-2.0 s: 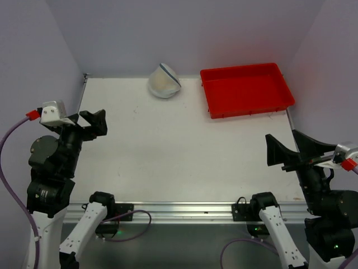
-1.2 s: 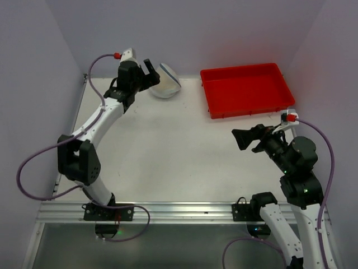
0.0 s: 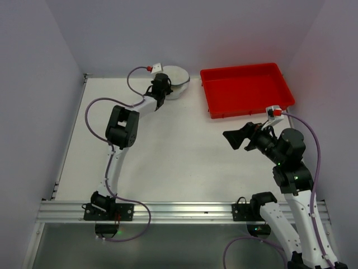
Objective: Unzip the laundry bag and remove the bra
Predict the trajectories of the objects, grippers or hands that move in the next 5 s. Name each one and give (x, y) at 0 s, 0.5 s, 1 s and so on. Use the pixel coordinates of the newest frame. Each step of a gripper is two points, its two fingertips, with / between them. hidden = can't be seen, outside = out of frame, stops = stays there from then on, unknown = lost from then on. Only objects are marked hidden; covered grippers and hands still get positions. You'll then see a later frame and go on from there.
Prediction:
white mesh laundry bag: (175, 82) (178, 113) (180, 144) (181, 145) (181, 141) (181, 138) (182, 136) (182, 134) (180, 134) (178, 133) (173, 139)
robot's left gripper: (168, 86)/(168, 86) (167, 108)/(167, 108) (146, 133)/(164, 134) (164, 149)/(180, 149) (162, 150)/(179, 150) (156, 143)/(174, 141) (156, 154)/(168, 145) (164, 149)/(171, 138) (169, 138)/(169, 137) (171, 129)/(171, 129) (172, 134)/(172, 134)
robot's right gripper: (224, 132)/(239, 130) (222, 134)/(236, 130) (206, 137)/(221, 136) (198, 140)/(210, 141) (192, 146)/(201, 145) (190, 141)/(190, 141) (186, 133)/(186, 133) (185, 131)/(185, 131) (186, 132)/(186, 132) (191, 132)/(196, 132) (177, 151)/(184, 149)

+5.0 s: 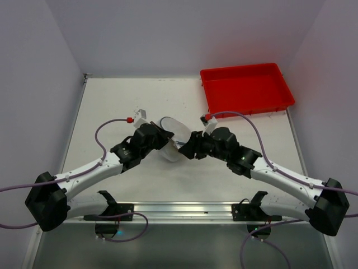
white mesh laundry bag: (173, 139) (169, 142) (169, 141) (168, 140) (169, 139) (173, 138) (174, 136) (173, 137) (173, 134) (172, 132) (170, 132)
robot's left gripper: (172, 134)/(172, 134) (170, 137)/(170, 137) (168, 138)/(168, 138) (167, 138)/(167, 138) (163, 135)/(163, 135) (154, 129)/(162, 128) (147, 137)/(161, 128) (161, 144)/(164, 140) (159, 132)/(159, 132) (145, 126)/(162, 123) (153, 142)/(167, 132)
robot's right gripper: (179, 150)/(186, 148) (167, 150)/(173, 150) (167, 147)/(172, 147) (169, 146)/(171, 147) (181, 144)/(181, 144) (189, 147)/(189, 147) (167, 144)/(167, 144) (166, 146)/(166, 146) (182, 148)/(182, 148) (173, 150)/(174, 150) (177, 143)/(186, 141)

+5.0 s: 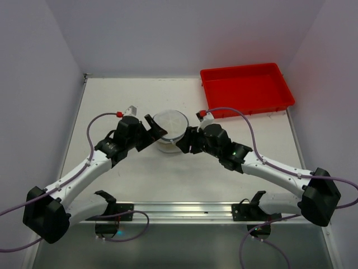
white mesh laundry bag: (170, 132) (169, 132) (172, 132) (172, 134) (172, 136) (172, 135) (172, 132) (178, 133) (177, 136) (174, 135) (173, 134)
robot's left gripper: (151, 141)/(165, 132) (161, 143)/(168, 137) (167, 137)/(168, 136) (168, 139)/(169, 138) (170, 138)/(170, 138) (170, 138)/(170, 138) (160, 133)/(160, 133) (150, 138)/(164, 131) (163, 140)/(170, 136) (162, 132)/(162, 132) (152, 126)/(166, 121)
robot's right gripper: (177, 143)/(185, 141) (177, 144)/(186, 141) (170, 149)/(177, 147) (170, 146)/(177, 144) (169, 148)/(174, 146) (172, 147)/(172, 147) (187, 144)/(187, 144) (170, 147)/(170, 147) (165, 146)/(165, 146) (180, 150)/(180, 150) (171, 147)/(171, 147)

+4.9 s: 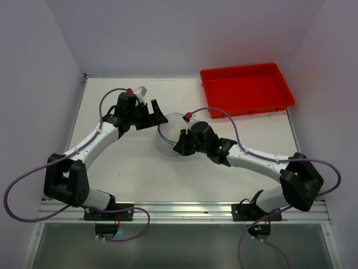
white mesh laundry bag: (173, 134) (172, 134) (173, 134) (174, 138) (174, 140) (172, 143) (173, 146) (172, 147) (173, 147) (176, 149) (185, 159)
robot's left gripper: (153, 125)/(167, 121) (157, 142)/(166, 136) (164, 139)/(164, 139) (164, 154)/(176, 149) (144, 144)/(158, 137) (150, 143)/(158, 140) (159, 149)/(159, 148) (160, 149)/(161, 149) (159, 150)/(159, 150) (157, 149)/(157, 149) (148, 142)/(159, 139)
robot's right gripper: (174, 149)/(174, 149) (164, 144)/(164, 144) (180, 147)/(180, 147) (187, 143)/(194, 142) (182, 136)/(198, 129) (162, 134)/(178, 126) (161, 143)/(176, 135) (170, 144)/(175, 142) (177, 137)/(178, 137) (200, 144)/(216, 145) (182, 137)/(197, 133)

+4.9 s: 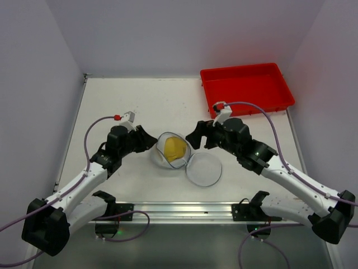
yellow bra: (175, 149) (174, 150) (173, 151) (172, 152) (171, 153) (169, 152) (171, 145) (205, 107) (245, 75) (259, 80) (251, 86)
robot's left gripper: (152, 141)/(157, 140) (154, 148)/(167, 146) (159, 152)/(161, 151) (159, 153)/(160, 153) (158, 152)/(159, 152) (158, 151)/(159, 151) (152, 150)/(154, 149) (153, 151)/(155, 151) stops
robot's right gripper: (187, 137)/(203, 133) (172, 143)/(187, 141) (170, 150)/(184, 151) (166, 149)/(179, 149) (164, 147)/(177, 147) (172, 152)/(172, 152) (173, 145)/(173, 145) (200, 85)/(200, 85) (256, 61)/(256, 61) (261, 65)/(262, 65) (247, 87)/(256, 96)

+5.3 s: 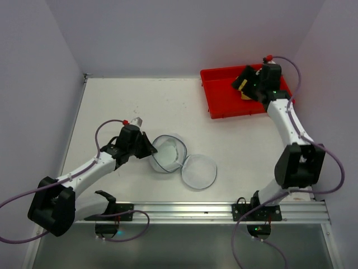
white mesh laundry bag: (183, 161) (183, 161) (183, 161) (182, 161) (179, 166) (174, 176) stops
pale mint-white bra: (166, 154) (166, 154) (166, 154) (166, 154) (163, 156) (160, 146) (185, 92) (219, 77) (222, 97) (232, 97) (223, 95)
robot's right gripper: (231, 84)/(244, 91) (165, 149)/(175, 144) (164, 152)/(176, 147) (164, 153)/(174, 148) (166, 154)/(166, 154) (167, 147)/(167, 147) (198, 80)/(198, 80) (226, 70)/(226, 70) (229, 97)/(229, 97) (243, 94)/(243, 94) (226, 94)/(235, 100)

